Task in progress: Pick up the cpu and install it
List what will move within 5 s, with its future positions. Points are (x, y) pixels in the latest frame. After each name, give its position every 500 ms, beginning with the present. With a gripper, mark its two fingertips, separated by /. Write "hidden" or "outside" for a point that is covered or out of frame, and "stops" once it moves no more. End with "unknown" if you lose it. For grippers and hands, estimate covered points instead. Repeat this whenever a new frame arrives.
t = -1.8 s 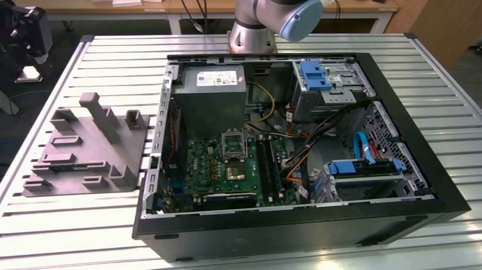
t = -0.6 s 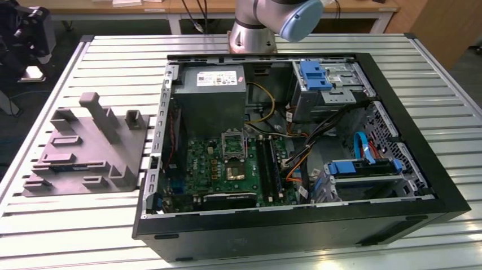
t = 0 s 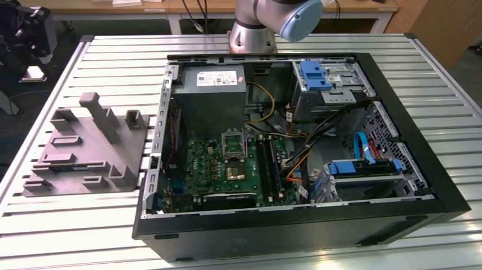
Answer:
square silver CPU chip: (34, 73) (35, 73) (35, 73) (36, 73) (37, 73) (38, 73) (40, 73) (42, 73) (45, 73) stops
gripper: (53, 80)/(28, 81) (53, 80)/(29, 81) (54, 80)/(29, 81) (55, 80)/(30, 81) (56, 80)/(31, 81) (56, 79)/(32, 81) (58, 79)/(33, 81) (60, 79)/(36, 80) (63, 79)/(39, 80) stops

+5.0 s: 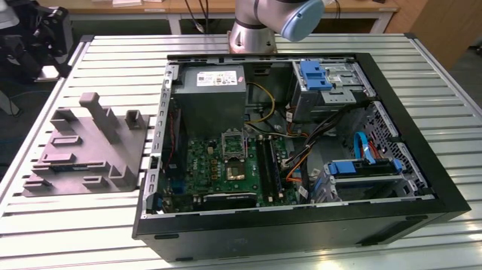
square silver CPU chip: (48, 73) (50, 73) (52, 73) (53, 73) (55, 73) (56, 73) (58, 73) (61, 72) (63, 72) (66, 72) (68, 72)
gripper: (67, 79)/(42, 80) (68, 79)/(44, 80) (70, 79)/(46, 80) (72, 79)/(47, 80) (73, 79)/(49, 80) (75, 79)/(50, 80) (76, 79)/(52, 80) (78, 79)/(53, 80) (81, 78)/(56, 79) (84, 78)/(60, 79) (86, 78)/(62, 79)

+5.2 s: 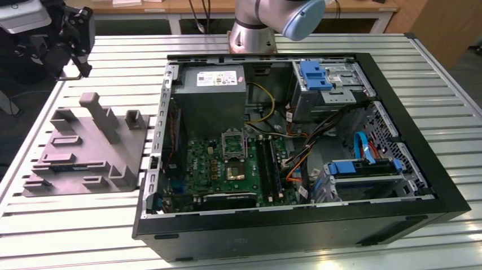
square silver CPU chip: (69, 72) (71, 72) (73, 72) (75, 72) (78, 72) (79, 72) (81, 71) (83, 71) (85, 71) stops
gripper: (87, 78)/(63, 79) (89, 78)/(65, 79) (91, 78)/(67, 79) (93, 78)/(69, 79) (95, 78)/(71, 79) (97, 78)/(73, 79) (99, 77)/(75, 79) (101, 77)/(77, 79) (103, 77)/(79, 78) stops

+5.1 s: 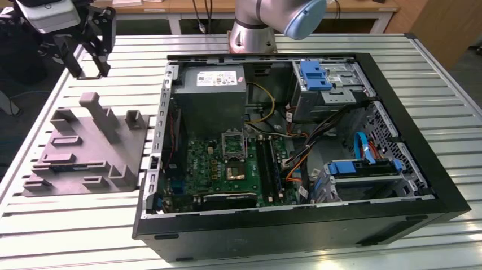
square silver CPU chip: (89, 71) (90, 71) (91, 71) (92, 71) (93, 71) (93, 71) (94, 71) (96, 71) (98, 71) (99, 71) (102, 71)
gripper: (106, 77)/(82, 78) (107, 77)/(83, 78) (109, 77)/(85, 78) (110, 77)/(85, 78) (110, 77)/(86, 78) (111, 77)/(87, 78) (112, 77)/(88, 78) (113, 77)/(89, 78) (114, 77)/(90, 78) (117, 77)/(93, 78) (119, 77)/(96, 78)

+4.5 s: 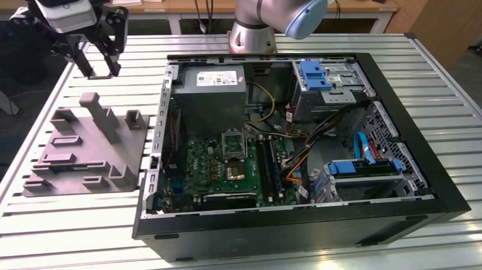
square silver CPU chip: (99, 71) (102, 71) (104, 71) (107, 71) (109, 71) (111, 71) (112, 71) (114, 71) (116, 71) stops
gripper: (117, 77)/(93, 78) (119, 77)/(96, 78) (122, 76)/(98, 78) (124, 76)/(100, 77) (126, 76)/(102, 77) (128, 76)/(104, 77) (129, 76)/(105, 77) (130, 76)/(106, 77) (132, 76)/(108, 77) stops

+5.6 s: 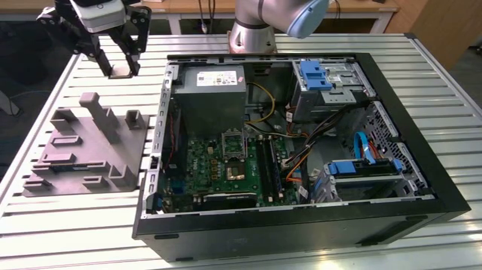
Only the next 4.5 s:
square silver CPU chip: (120, 71) (122, 71) (123, 71) (125, 71) (127, 71) (130, 71) (135, 71) (139, 70) (144, 70) (149, 70)
gripper: (136, 76)/(112, 77) (138, 76)/(114, 77) (139, 76)/(115, 77) (140, 76)/(117, 77) (142, 76)/(118, 77) (145, 75)/(121, 77) (149, 75)/(126, 76) (155, 75)/(131, 76) (159, 75)/(135, 76) (164, 75)/(140, 76)

